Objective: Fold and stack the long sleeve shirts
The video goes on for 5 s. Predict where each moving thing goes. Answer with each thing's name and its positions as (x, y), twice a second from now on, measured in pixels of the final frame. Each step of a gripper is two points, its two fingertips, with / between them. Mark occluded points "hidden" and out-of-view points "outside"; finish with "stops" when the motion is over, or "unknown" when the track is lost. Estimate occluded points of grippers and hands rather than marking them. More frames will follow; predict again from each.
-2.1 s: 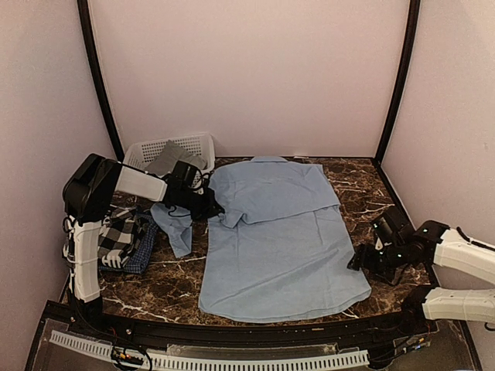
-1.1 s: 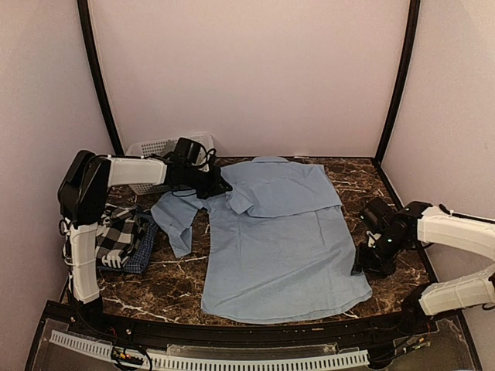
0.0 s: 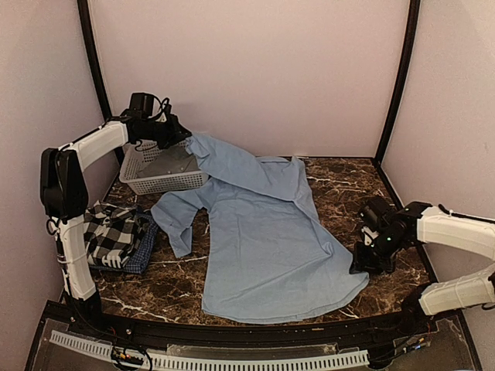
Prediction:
light blue long sleeve shirt: (261, 237) (261, 237) (260, 236) (252, 234) (246, 234) (244, 236) (244, 240) (244, 243) (244, 245) stops
robot's left gripper: (190, 136)/(191, 135) (191, 137)/(192, 136) (192, 137)/(193, 136) (187, 136)/(188, 135) (178, 127)/(179, 126) (175, 133)/(176, 132) (177, 139)/(178, 139) (190, 144)/(191, 144) (210, 150)/(211, 149) (244, 183)/(245, 183) (279, 251)/(280, 251)
robot's right gripper: (351, 271)/(360, 272) (350, 270)/(361, 272) (353, 275)/(353, 275) (317, 297)/(317, 297) (306, 295)/(306, 295) (297, 299)/(297, 299) (286, 303)/(300, 303) (286, 254)/(298, 258) (286, 257)/(298, 261) (289, 217)/(304, 222) (301, 214)/(319, 217)

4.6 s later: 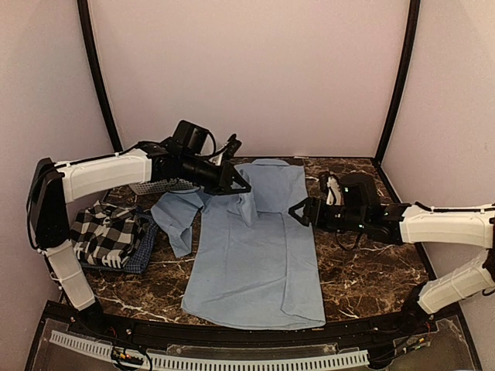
robot's left gripper: (249, 191)/(250, 191) (282, 252)/(284, 252) (291, 259)/(293, 259) (262, 268)/(267, 268) (254, 277)/(259, 277) (249, 283)/(254, 283) (250, 283)/(254, 283) (250, 283)/(255, 283) (249, 282)/(254, 282) (249, 282)/(254, 282) (242, 273)/(247, 272)
robot's right gripper: (290, 212)/(305, 216) (302, 212)/(321, 215) (312, 216)/(330, 220) (306, 268)/(318, 269) (300, 277)/(308, 279) (298, 280)/(307, 283) (297, 279)/(302, 280) (301, 281)/(301, 281) (312, 298)/(312, 298) (315, 310)/(319, 311) (305, 245)/(316, 248)

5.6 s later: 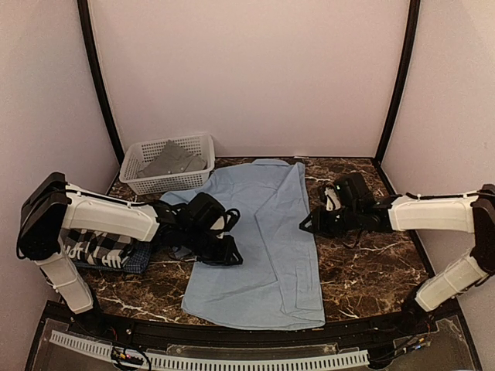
light blue long sleeve shirt: (247, 249) (247, 249) (251, 246) (258, 244) (273, 244) (285, 243) (285, 243) (285, 243) (286, 243) (290, 243) (295, 245)
robot's left gripper: (236, 261)/(241, 261) (227, 258)/(232, 257) (220, 265)/(225, 265) (237, 275)/(242, 275) (266, 284)/(271, 285) (268, 283)/(275, 284) (199, 242)/(211, 240) (152, 246)/(171, 239) (169, 242)/(181, 237) (190, 208)/(191, 208) (259, 235)/(262, 236)
robot's right gripper: (301, 226)/(307, 228) (286, 189)/(288, 191) (286, 181)/(288, 183) (292, 173)/(295, 176) (317, 175)/(319, 178) (320, 168)/(326, 176) (303, 165)/(313, 171) (297, 169)/(310, 170) (302, 174)/(316, 173) (302, 183)/(317, 181) (307, 201)/(322, 197)

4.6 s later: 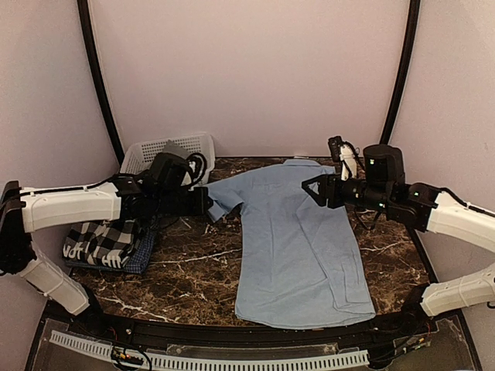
robot's left gripper: (212, 204)/(213, 204) (257, 242)/(264, 245) (257, 234)/(270, 237) (200, 221)/(214, 218) (189, 226)/(202, 222) (188, 227)/(201, 223) (187, 229)/(201, 225) (189, 230)/(203, 226) (208, 256)/(221, 254) (218, 299)/(230, 300) (227, 313)/(238, 314)
robot's right gripper: (303, 185)/(317, 182) (308, 206)/(323, 203) (301, 214)/(316, 210) (260, 226)/(276, 218) (231, 233)/(245, 224) (229, 241)/(243, 232) (233, 241)/(239, 238) (238, 239)/(238, 239) (244, 194)/(244, 194) (253, 178)/(253, 178) (254, 174)/(254, 174)

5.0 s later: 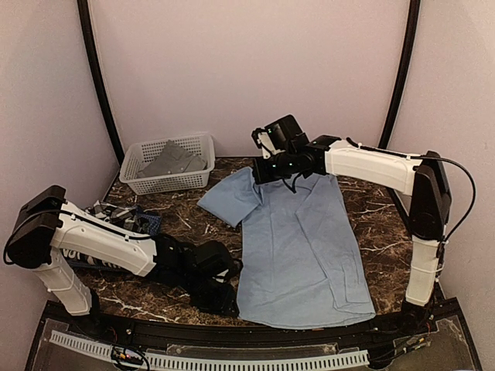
light blue long sleeve shirt: (294, 242) (294, 242) (287, 243) (288, 241) (290, 240) (291, 239) (294, 234) (305, 227) (313, 231) stops
robot's left gripper: (227, 313)/(238, 314) (234, 314)/(236, 314) (216, 309)/(217, 309) (223, 296)/(226, 296) (210, 307)/(219, 308) (217, 310)/(221, 311) (228, 304)/(229, 304) (261, 302)/(261, 302) (283, 310)/(283, 310) (290, 316)/(290, 316) (296, 309)/(296, 309)
robot's right gripper: (254, 174)/(254, 174) (255, 173)/(255, 173) (259, 170)/(260, 170) (290, 144)/(290, 144) (296, 148)/(296, 148) (303, 135)/(303, 135) (315, 131)/(315, 131) (356, 119)/(356, 119) (376, 122)/(376, 122) (375, 116)/(375, 116) (371, 115)/(371, 115)

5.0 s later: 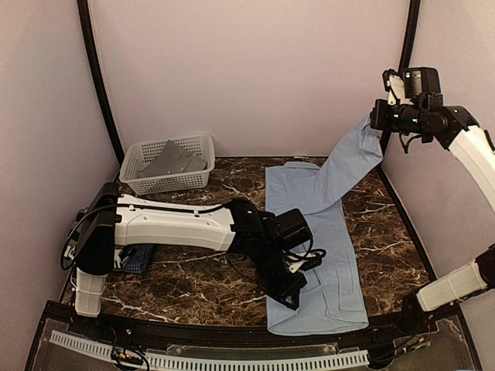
light blue long sleeve shirt: (316, 233) (316, 240) (316, 246) (314, 250) (313, 252) stops
robot's left gripper: (296, 309)/(296, 309) (299, 322)/(299, 322) (297, 315)/(306, 318) (285, 228)/(294, 227) (284, 208)/(290, 205) (279, 212)/(284, 209) (271, 209)/(276, 206) (267, 215)/(272, 212) (264, 215)/(269, 212) (257, 220)/(263, 217) (254, 237)/(260, 234)
robot's right gripper: (371, 115)/(371, 115) (364, 133)/(364, 133) (357, 147)/(357, 147) (337, 180)/(337, 180) (317, 216)/(317, 216) (306, 267)/(306, 267) (304, 283)/(304, 283) (301, 299)/(301, 299) (289, 295)/(289, 295) (282, 271)/(296, 265) (289, 196)/(297, 197)

